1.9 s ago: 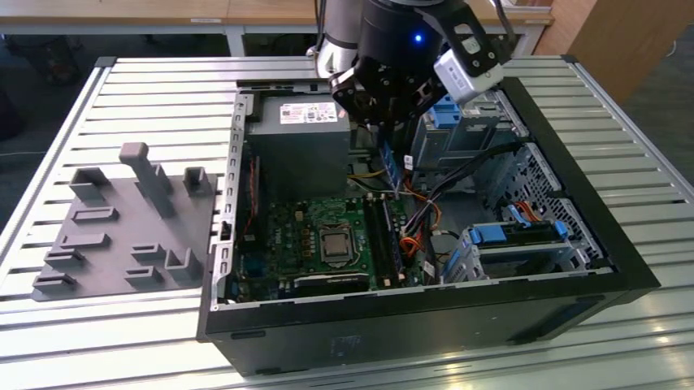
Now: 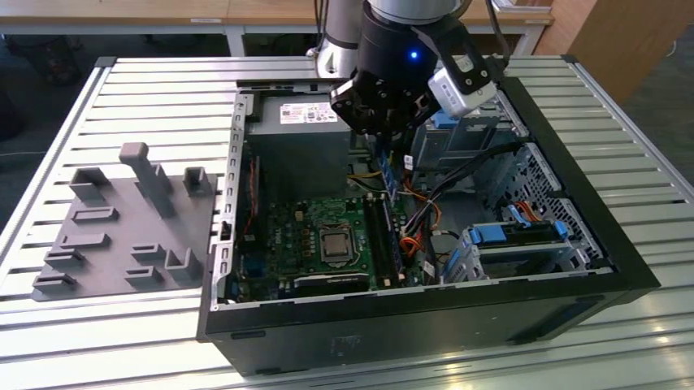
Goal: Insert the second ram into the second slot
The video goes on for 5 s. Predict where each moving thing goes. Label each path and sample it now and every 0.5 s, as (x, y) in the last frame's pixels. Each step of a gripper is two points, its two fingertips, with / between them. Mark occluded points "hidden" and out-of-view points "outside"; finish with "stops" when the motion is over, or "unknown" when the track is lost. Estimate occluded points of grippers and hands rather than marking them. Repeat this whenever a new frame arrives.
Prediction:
blue RAM stick: (388, 178) (388, 180) (387, 183) (386, 186) (386, 189) (386, 192) (385, 194) (385, 197) (384, 200) stops
gripper: (383, 152)/(380, 153) (382, 155)/(379, 155) (382, 158)/(379, 158) (381, 161)/(378, 161) (381, 164)/(378, 164) (380, 167)/(378, 167) (380, 169)/(377, 169) (380, 171)/(377, 171) (379, 174)/(376, 174) stops

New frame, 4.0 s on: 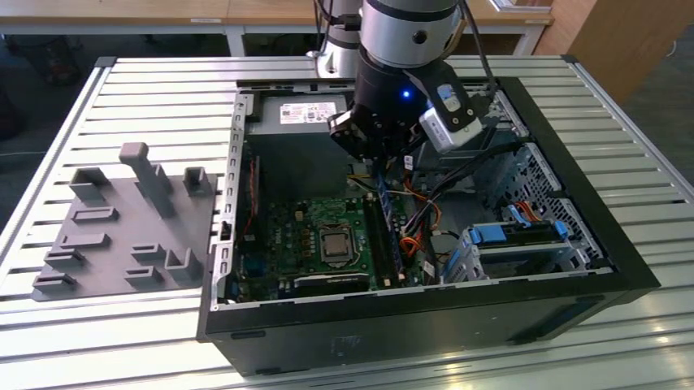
blue RAM stick: (384, 200) (383, 202) (383, 204) (383, 207) (384, 210) (384, 212) (383, 215) (383, 217) (383, 219) stops
gripper: (379, 174)/(376, 174) (379, 176)/(376, 176) (378, 178)/(375, 178) (378, 179)/(375, 180) (378, 181)/(376, 181) (378, 184)/(375, 184) (378, 186)/(375, 186) (377, 189)/(374, 189) (377, 191)/(374, 191) stops

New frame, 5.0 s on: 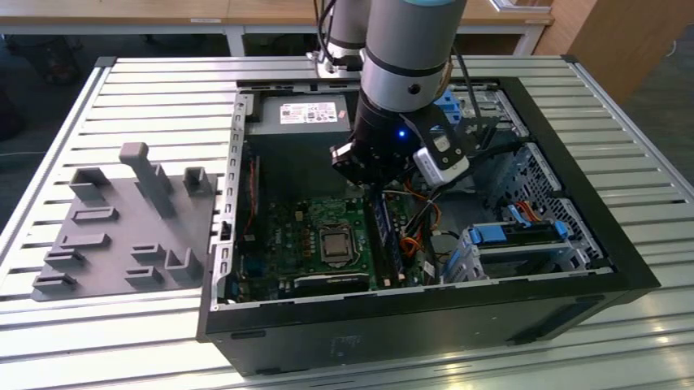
gripper: (376, 196)/(373, 196) (376, 198)/(373, 198) (375, 199)/(373, 199) (375, 200)/(373, 200) (375, 200)/(373, 201) (375, 201)/(373, 201) (375, 202)/(372, 202) (375, 206)/(373, 206) (376, 208)/(373, 208) stops

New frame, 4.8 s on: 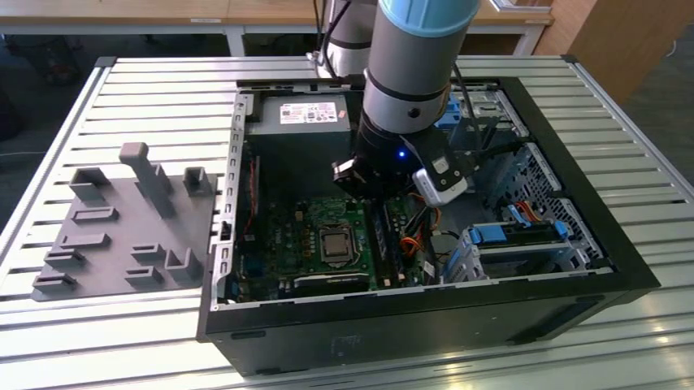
gripper: (377, 210)/(375, 210) (378, 215)/(375, 216) (378, 217)/(376, 217) (379, 219)/(377, 219) (379, 220)/(377, 220) (380, 220)/(377, 221) stops

